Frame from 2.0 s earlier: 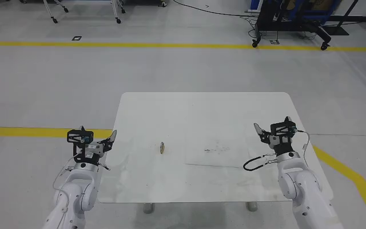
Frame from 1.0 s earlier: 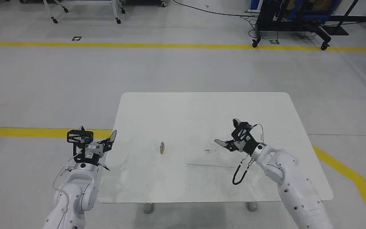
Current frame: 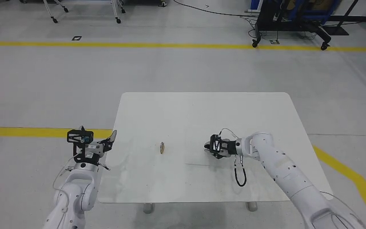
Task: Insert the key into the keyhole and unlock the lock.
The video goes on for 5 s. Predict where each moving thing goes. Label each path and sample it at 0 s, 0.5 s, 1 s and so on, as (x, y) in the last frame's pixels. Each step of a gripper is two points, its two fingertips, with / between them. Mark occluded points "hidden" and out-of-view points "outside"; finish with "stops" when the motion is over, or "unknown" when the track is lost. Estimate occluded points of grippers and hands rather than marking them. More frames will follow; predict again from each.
small silver key: (207, 150) (205, 145) (208, 146) (208, 146) (208, 146) (208, 145) (221, 139) (221, 139) (218, 121) (206, 123) (194, 121)
robot's left gripper: (83, 127)/(119, 131) (83, 127)/(119, 131) (83, 127)/(119, 131) (147, 115)/(172, 139) (181, 118)/(194, 146) (183, 121)/(194, 148) (184, 118)/(196, 144) (178, 109)/(195, 134) (151, 110)/(174, 133) (161, 113)/(177, 136) (180, 118)/(181, 127)
robot's right gripper: (204, 152)/(205, 148) (203, 146)/(203, 145) (205, 146)/(205, 146) (205, 146)/(205, 146) (205, 146)/(205, 146) (205, 144)/(205, 144) (222, 137)/(222, 137) (221, 138)/(222, 137) (221, 117)/(222, 117) (209, 118)/(209, 118) (198, 115)/(198, 115)

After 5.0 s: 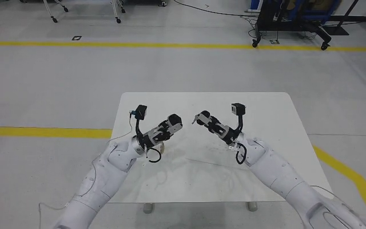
small silver key: (194, 121) (193, 121) (188, 124) (185, 125) (184, 124) (183, 124) (185, 132) (186, 135) (186, 136) (185, 136) (191, 133)
robot's left gripper: (180, 118)/(181, 127) (183, 124)/(183, 129) (186, 126)/(186, 131) (185, 127)/(185, 127) (182, 124)/(182, 124) (182, 123)/(182, 123) (183, 129)/(183, 129) (185, 134)/(185, 134) (185, 134)/(185, 135) (185, 135)/(185, 135) (180, 126)/(182, 132)
robot's right gripper: (198, 115)/(198, 115) (196, 115)/(196, 115) (190, 119)/(190, 119) (187, 121)/(187, 121) (188, 121)/(188, 121) (187, 124)/(186, 120) (187, 134)/(189, 123) (188, 142)/(191, 130) (185, 137)/(186, 134) (186, 136)/(186, 136) (187, 135)/(187, 135)

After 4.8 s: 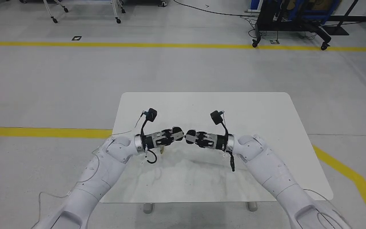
small silver key: (185, 136) (200, 127) (203, 127) (203, 127) (203, 127) (203, 127) (203, 127) (202, 126) (201, 125) (202, 123) (210, 115)
brass padlock: (162, 148) (162, 148) (162, 148) (162, 148) (163, 147) (164, 146) (166, 144) (167, 138) (168, 133) (171, 129) (179, 131)
robot's left gripper: (184, 133)/(184, 133) (172, 115)/(172, 125) (165, 115)/(168, 126) (147, 139)/(168, 160) (158, 139)/(172, 153) (163, 144)/(163, 144) (167, 141)/(168, 141) (167, 136)/(167, 136) (163, 125)/(163, 125) (177, 126)/(176, 125) (185, 125)/(185, 124)
robot's right gripper: (184, 137)/(185, 137) (201, 128)/(201, 127) (205, 128)/(205, 127) (205, 128)/(205, 127) (205, 128)/(205, 127) (205, 128)/(205, 127) (205, 128)/(205, 127) (205, 128)/(205, 127) (205, 128)/(205, 127) (206, 120)/(206, 120) (218, 114)/(217, 114)

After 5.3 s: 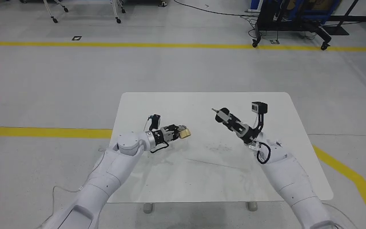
small silver key: (216, 111) (221, 125) (221, 128) (223, 121) (212, 130) (208, 135) (208, 136) (209, 136) (207, 137) (205, 137) hidden
brass padlock: (184, 132) (196, 131) (200, 132) (202, 133) (201, 129) (200, 129) (201, 130) (202, 131) (201, 132) (201, 133) (200, 129)
robot's left gripper: (187, 128)/(187, 128) (199, 129)/(199, 129) (202, 131)/(203, 130) (204, 131)/(204, 131) (203, 127)/(204, 127) (202, 127)/(203, 127) (202, 128)/(202, 127) (203, 130)/(203, 129) (203, 131)/(203, 130) (204, 132)/(204, 132) (203, 127)/(203, 127)
robot's right gripper: (217, 112)/(217, 112) (221, 126)/(222, 126) (222, 130)/(222, 129) (223, 122)/(223, 122) (212, 131)/(212, 131) (208, 136)/(208, 136) (209, 135)/(209, 135) (209, 137)/(209, 136) (206, 139)/(206, 139) (205, 137)/(205, 137) (206, 146)/(205, 126)

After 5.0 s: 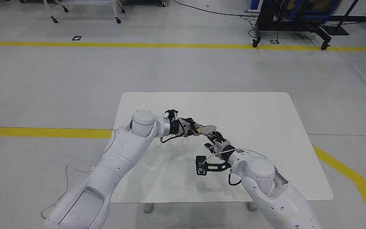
brass padlock: (200, 129) (201, 119) (202, 120) (202, 119) (201, 119) (200, 119) (202, 119) (204, 119) (203, 120) (204, 122) (208, 122)
robot's left gripper: (203, 127)/(203, 127) (203, 117)/(203, 116) (205, 116)/(205, 116) (203, 114)/(203, 114) (202, 114)/(202, 114) (202, 115)/(202, 115) (202, 116)/(202, 115) (202, 115)/(202, 114) (202, 115)/(202, 115) (204, 119)/(205, 119) (205, 120)/(205, 120)
robot's right gripper: (206, 146)/(205, 126) (205, 146)/(218, 115) (204, 146)/(221, 114) (207, 129)/(212, 121) (206, 129)/(211, 121) (203, 128)/(208, 121) (204, 126)/(204, 126) (212, 127)/(213, 126) (205, 141)/(219, 117) (203, 133)/(211, 119) (209, 123)/(209, 123)

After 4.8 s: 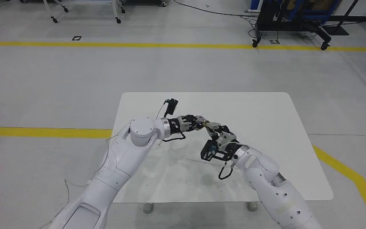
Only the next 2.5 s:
brass padlock: (205, 123) (213, 121) (217, 140) (216, 148) stops
robot's left gripper: (205, 120)/(205, 119) (203, 125)/(208, 116) (196, 128)/(205, 108) (196, 127)/(206, 108) (196, 127)/(206, 108) (192, 118)/(208, 109)
robot's right gripper: (207, 125)/(207, 124) (214, 122)/(214, 122) (221, 140)/(221, 139) (215, 152)/(218, 137) (220, 155)/(236, 121) (223, 150)/(241, 116)

